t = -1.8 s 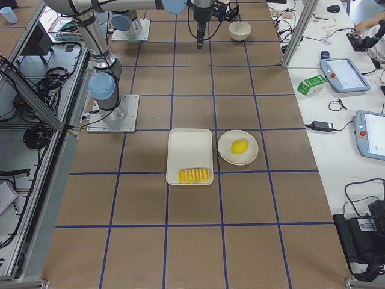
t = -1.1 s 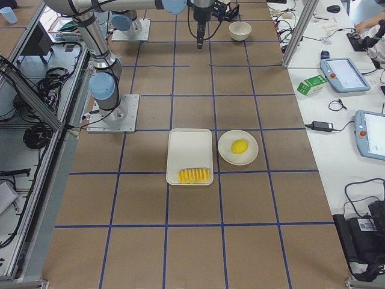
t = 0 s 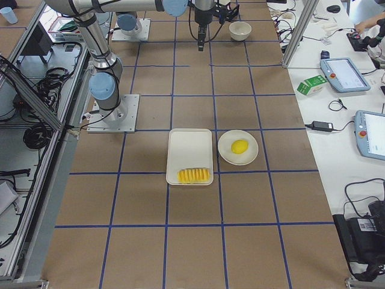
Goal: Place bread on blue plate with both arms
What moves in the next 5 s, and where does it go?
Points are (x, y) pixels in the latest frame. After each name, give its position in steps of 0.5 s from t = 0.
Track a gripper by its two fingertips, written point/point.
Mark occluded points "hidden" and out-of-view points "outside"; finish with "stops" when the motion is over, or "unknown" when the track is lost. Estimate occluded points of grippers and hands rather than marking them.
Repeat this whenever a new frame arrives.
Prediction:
ridged yellow bread: (194, 175) (194, 175) (194, 175) (194, 175) (194, 175) (194, 175) (193, 175) (193, 175) (193, 174) (194, 163) (198, 141)
left gripper: (201, 51)/(201, 46) (201, 76)/(202, 71) (201, 103)/(202, 98) (199, 136)/(200, 129) (199, 162)/(199, 155) (200, 174)/(201, 167) (200, 179)/(200, 172) (198, 179)/(199, 172) (197, 179)/(198, 172) (198, 168)/(199, 161) (201, 145)/(202, 139)

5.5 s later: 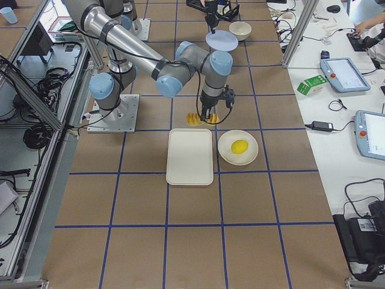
ridged yellow bread: (202, 119) (204, 100) (212, 83) (221, 65) (223, 59) (220, 59) stops
blue plate: (221, 40) (219, 54) (218, 59) (217, 61) stops
left gripper: (205, 121)/(205, 116) (207, 102)/(207, 98) (214, 84)/(215, 81) (223, 67)/(223, 63) (224, 60)/(225, 57) (221, 60)/(221, 57) (219, 61)/(220, 58) (219, 62)/(220, 58) (225, 61)/(225, 56) (225, 59)/(226, 54) (219, 56)/(220, 52)
right gripper: (214, 33)/(212, 31) (211, 47)/(210, 45) (211, 44)/(209, 42) (212, 38)/(209, 37) outside outside outside outside outside outside outside

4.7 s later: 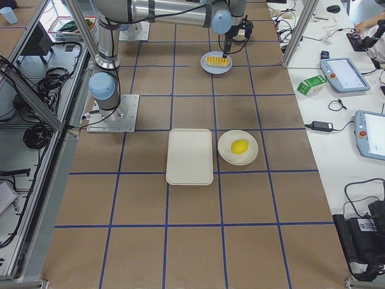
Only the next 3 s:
left gripper: (224, 58)/(226, 54) (216, 55)/(217, 50) (208, 52)/(209, 47) (199, 49)/(200, 44) (197, 50)/(198, 45) stops

